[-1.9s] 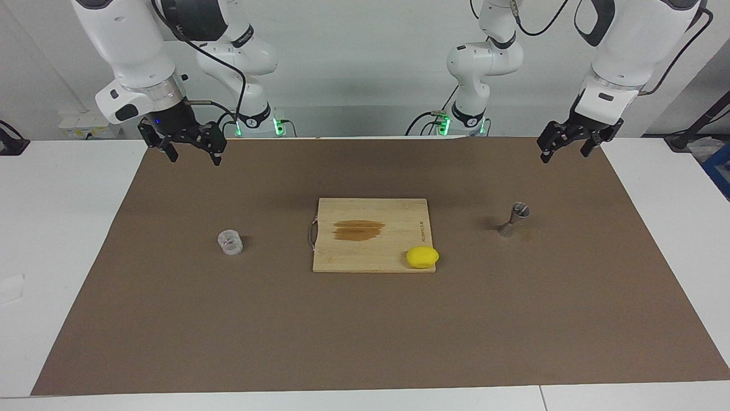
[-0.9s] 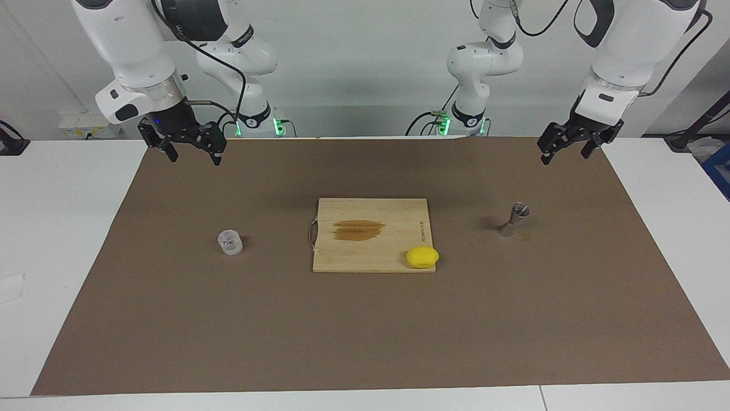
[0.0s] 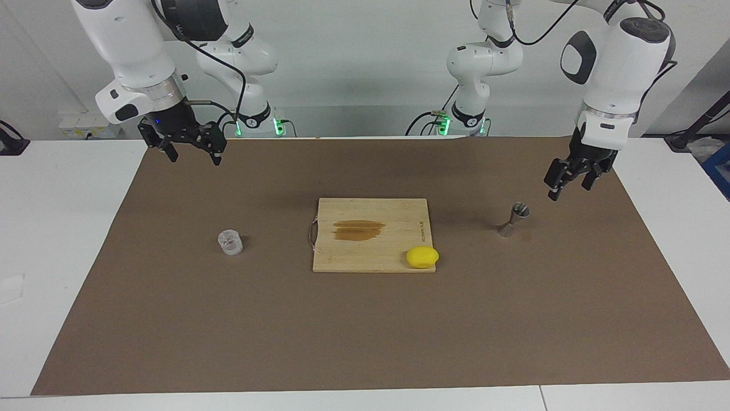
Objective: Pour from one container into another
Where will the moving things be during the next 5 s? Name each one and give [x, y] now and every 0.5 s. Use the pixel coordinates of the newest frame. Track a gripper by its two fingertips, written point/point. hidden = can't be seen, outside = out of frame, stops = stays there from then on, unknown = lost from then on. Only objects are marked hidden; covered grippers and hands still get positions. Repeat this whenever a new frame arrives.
robot's left gripper: [554, 197]/[585, 187] [575, 222]/[607, 214] [564, 247]/[595, 240] [528, 231]/[559, 227] [524, 217]/[554, 224] [534, 214]/[556, 225] [547, 212]/[564, 227] [546, 211]/[558, 233] [537, 204]/[552, 232] [524, 192]/[539, 220] [514, 191]/[531, 217]

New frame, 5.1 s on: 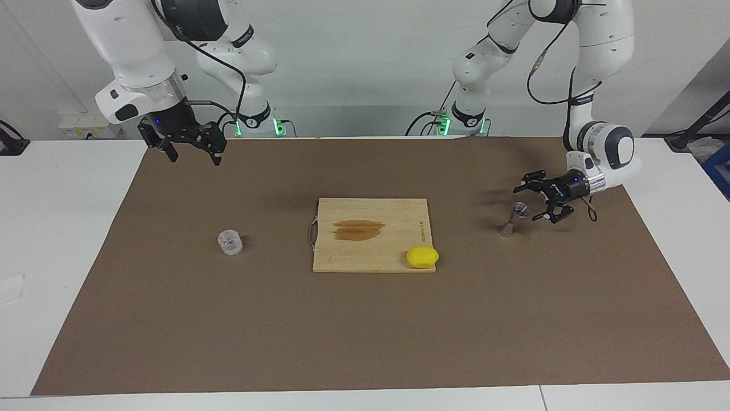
metal jigger: [513, 220] [513, 220] [513, 220] [513, 220] [513, 221] [504, 223] [464, 216] [431, 212] [389, 211] [367, 211] [359, 214]
robot's left gripper: [516, 193]/[534, 218] [514, 197]/[533, 222] [510, 201]/[529, 225] [511, 207]/[524, 223] [514, 210]/[525, 223] [505, 209]/[515, 223] [465, 202]/[471, 217] [428, 193]/[433, 208] [385, 198]/[391, 214] [355, 200]/[362, 215] [351, 204]/[359, 218]

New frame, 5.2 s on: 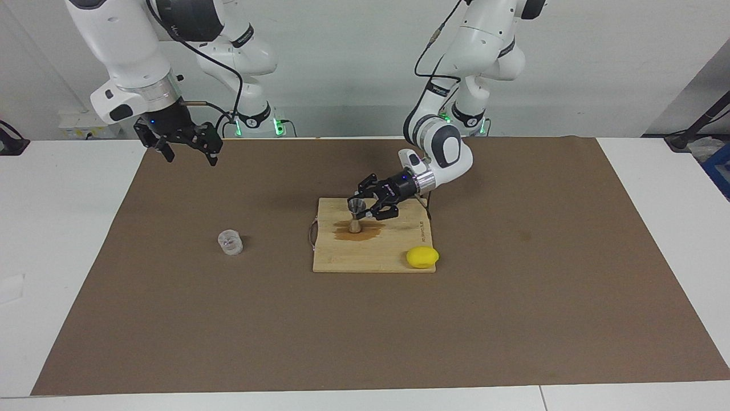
robot's left gripper: [349, 204]/[357, 217] [347, 206]/[355, 219] [348, 204]/[359, 222] [357, 203]/[373, 227] [395, 203]/[412, 225] [457, 197]/[467, 214] [520, 175]/[520, 194] [540, 164]/[538, 188] [559, 156]/[556, 183] [555, 140]/[560, 171] [551, 131]/[571, 163]
robot's right gripper: [173, 159]/[213, 162] [173, 159]/[213, 162] [173, 160]/[212, 165] [177, 164]/[200, 181] [187, 194]/[196, 218] [192, 217]/[194, 243] [199, 226]/[200, 253] [214, 232]/[216, 258] [222, 232]/[224, 257] [231, 232]/[233, 256] [238, 239]/[238, 253]

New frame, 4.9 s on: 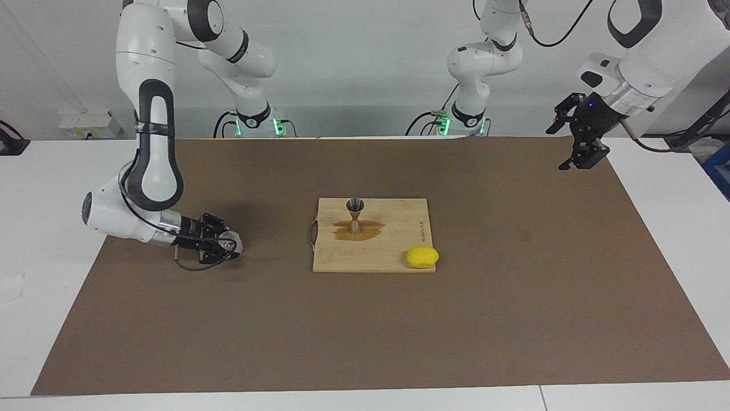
small clear cup: [230, 243] [265, 232] [299, 221] [332, 210] [336, 213] [336, 212] [336, 211] [336, 210] [337, 210] [336, 209] [330, 212]
robot's left gripper: [551, 133]/[565, 166] [559, 134]/[591, 160] [556, 138]/[597, 153] [567, 153]/[605, 151] [563, 158]/[598, 151] [563, 163]/[598, 156] [556, 166]/[592, 159] [547, 165]/[583, 159] [545, 162]/[582, 156] stops
robot's right gripper: [237, 237]/[238, 255] [239, 236]/[240, 250] [289, 216]/[296, 228] [330, 207]/[337, 220] [336, 207]/[345, 220] stops

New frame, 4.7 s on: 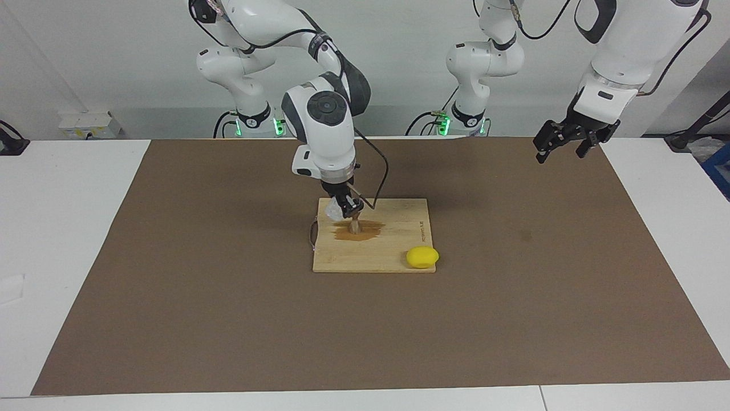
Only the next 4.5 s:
small clear cup: [335, 209] [325, 214] [275, 227] [236, 233] [223, 238] stops
robot's right gripper: [336, 203]/[346, 215] [328, 207]/[335, 221] [279, 223]/[283, 237] [239, 227]/[241, 240] [227, 232]/[227, 248] [214, 222]/[213, 247] [199, 209]/[209, 229] [210, 203]/[239, 214] [186, 185]/[223, 192] [172, 163]/[213, 168]

